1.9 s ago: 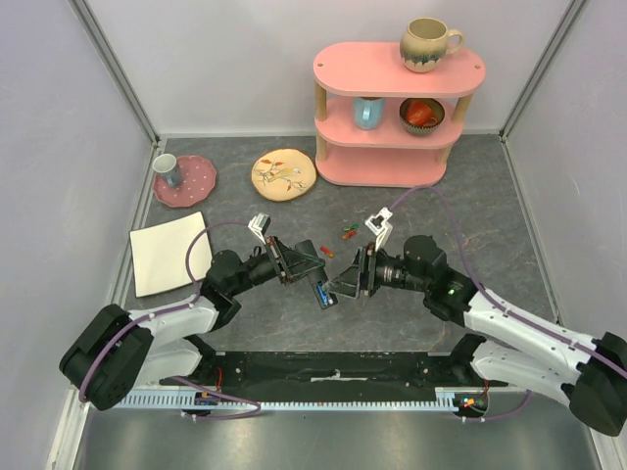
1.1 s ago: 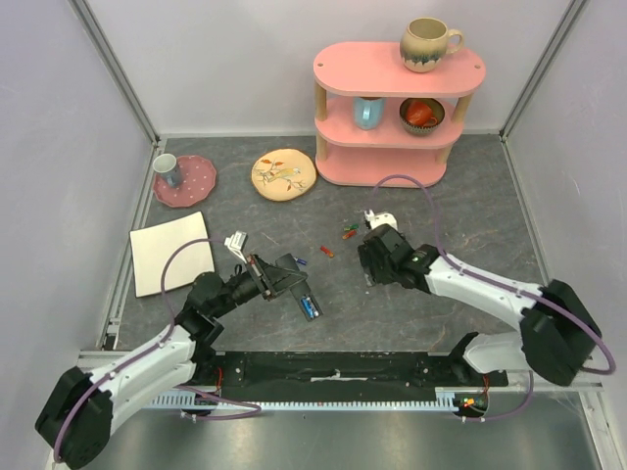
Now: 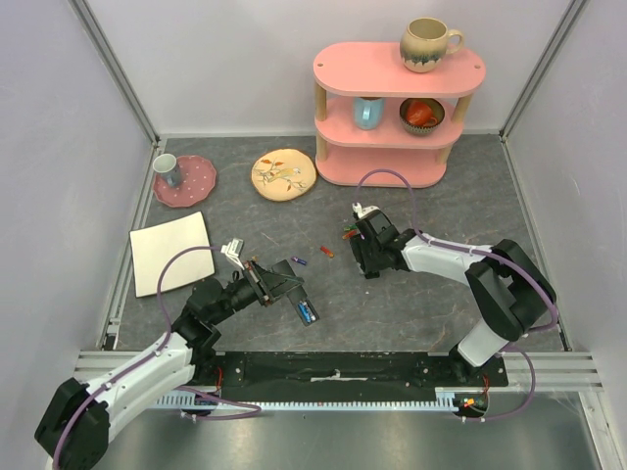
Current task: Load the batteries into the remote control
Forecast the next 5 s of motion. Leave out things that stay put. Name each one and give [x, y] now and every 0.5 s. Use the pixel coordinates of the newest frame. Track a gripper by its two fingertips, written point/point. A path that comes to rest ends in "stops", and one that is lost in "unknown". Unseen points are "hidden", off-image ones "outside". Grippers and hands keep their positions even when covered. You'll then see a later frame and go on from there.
black remote control: [295, 292] [297, 292] [297, 292] [297, 292] [300, 290] [310, 283] [318, 279] [323, 277] stops
black battery cover: [370, 269] [370, 269] [370, 269] [370, 270] [365, 270] [357, 283] [348, 292] [339, 298] stops
robot's left gripper: [301, 279]/[302, 279] [302, 280]/[303, 279] [303, 280]/[303, 279] [302, 279]/[302, 278] [304, 281]/[304, 280] [315, 269]/[316, 269] [329, 259]/[330, 258] stops
robot's right gripper: [361, 268]/[379, 262] [363, 269]/[379, 263] [363, 275]/[379, 269] [364, 274]/[376, 270] [366, 274]/[378, 269] [352, 278]/[363, 270] [338, 295]/[349, 285] stops

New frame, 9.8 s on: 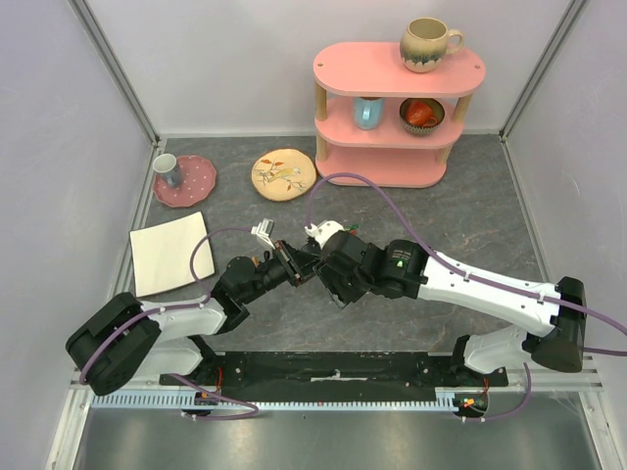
black remote control: [325, 276] [328, 277] [327, 276] [323, 269] [318, 262] [319, 262] [319, 261] [315, 269] [310, 276] stops
black battery cover: [339, 298] [340, 297] [338, 296] hidden hidden hidden hidden hidden [320, 266] stops
robot's left gripper: [332, 260]/[333, 260] [337, 264]/[337, 264] [334, 263]/[334, 262] [324, 253]/[325, 252] [318, 257]/[319, 256] [323, 255]/[324, 253] [322, 256]/[323, 255] [306, 249]/[316, 233] [301, 251]/[309, 239] [286, 270]/[308, 263] [291, 277]/[319, 282]
robot's right gripper: [334, 294]/[347, 283] [327, 290]/[345, 276] [340, 281]/[357, 266] [327, 289]/[344, 273] [323, 281]/[337, 267] [320, 284]/[332, 273] [329, 280]/[335, 274] [346, 274]/[346, 274] [351, 280]/[352, 279] [336, 285]/[352, 274] [345, 279]/[362, 268]

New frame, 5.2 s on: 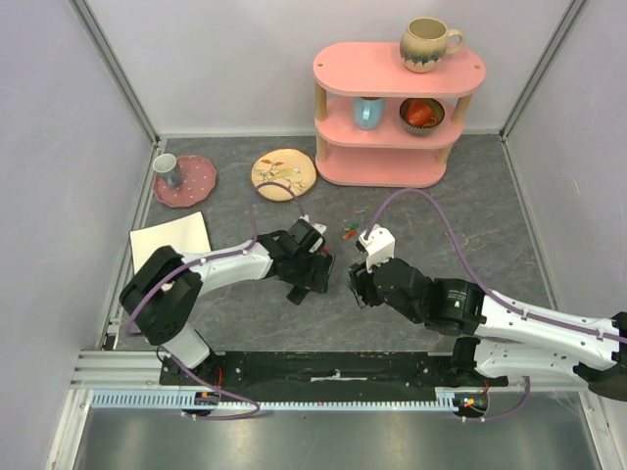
black remote control: [311, 278] [312, 276] [313, 275] [319, 261] [324, 259] [327, 267] [326, 273] [326, 275] [326, 274] [334, 278] [359, 269]
black battery cover: hidden hidden hidden [327, 239] [326, 240] [330, 245] [331, 250] [332, 252] [331, 252] [335, 255] [357, 247]
robot's left gripper: [297, 282]/[324, 290] [302, 281]/[316, 286] [304, 281]/[314, 285] [311, 267]/[321, 271] [322, 262]/[327, 264] [330, 272]/[328, 274] [329, 276]/[326, 278] [329, 278]/[326, 279] [330, 277]/[327, 278] [332, 276]/[326, 276] [311, 270]/[309, 273]
robot's right gripper: [349, 282]/[366, 271] [354, 281]/[371, 270] [356, 283]/[373, 272] [353, 279]/[372, 269] [352, 258]/[376, 247] [341, 258]/[361, 247] [321, 265]/[339, 253] [320, 261]/[333, 251] [321, 259]/[328, 253] [327, 267]/[332, 260] [372, 239]/[387, 235]

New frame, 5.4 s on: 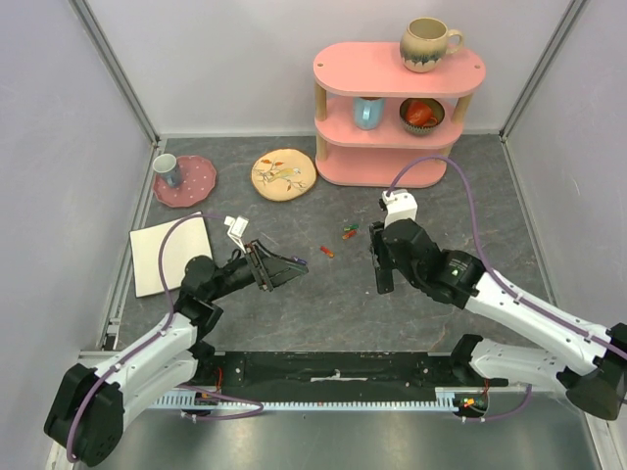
black remote control: [381, 258] [390, 273] [374, 282] [349, 265] [342, 256] [342, 256] [339, 263] [332, 278] [329, 281] [323, 280] [321, 280]
black battery cover: [377, 239] hidden [359, 266] [348, 245] [346, 236] [350, 236] [345, 242] [332, 254] [327, 256] [322, 254] [318, 254]
robot's left gripper: [303, 264]/[307, 268] [302, 267]/[307, 267] [302, 270]/[308, 269] [301, 276]/[306, 274] [296, 256]/[296, 263] [322, 276]/[321, 286] [301, 259]/[301, 273] [317, 268]/[314, 280] [326, 275]/[320, 282] [336, 288]/[327, 296] [339, 293]/[334, 296]
robot's right gripper: [374, 245]/[388, 241] [388, 268]/[402, 265] [363, 274]/[375, 268] [341, 253]/[351, 246] [338, 245]/[342, 239] [345, 236]/[349, 228] [347, 249]/[347, 240] [324, 266]/[321, 265] [327, 264]/[322, 264] [319, 262]/[314, 260] [317, 262]/[312, 259]

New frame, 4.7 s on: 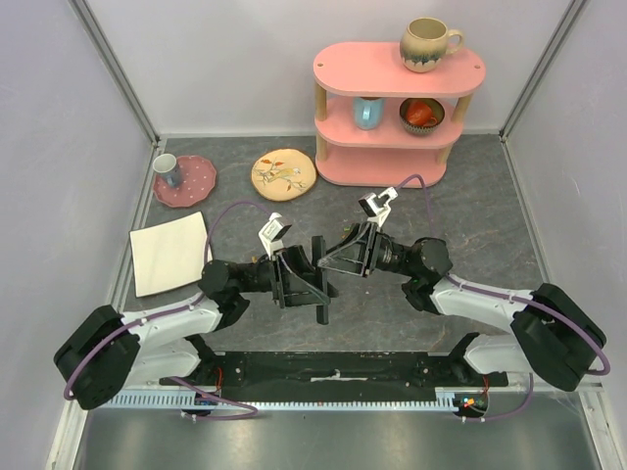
robot's left gripper: [338, 292]/[331, 299] [339, 293]/[334, 296] [337, 296]/[333, 298] [330, 287]/[330, 287] [330, 285]/[330, 285] [332, 285]/[332, 285] [332, 283]/[332, 283] [333, 277]/[333, 277] stops
robot's right gripper: [317, 261]/[312, 260] [317, 262]/[312, 260] [316, 268]/[313, 267] [317, 264]/[316, 265] [329, 250]/[327, 252] [339, 248]/[339, 246] [341, 247]/[345, 244] [332, 251]/[335, 251] [325, 248]/[327, 247] [323, 246]/[323, 246] [320, 246]/[321, 246]

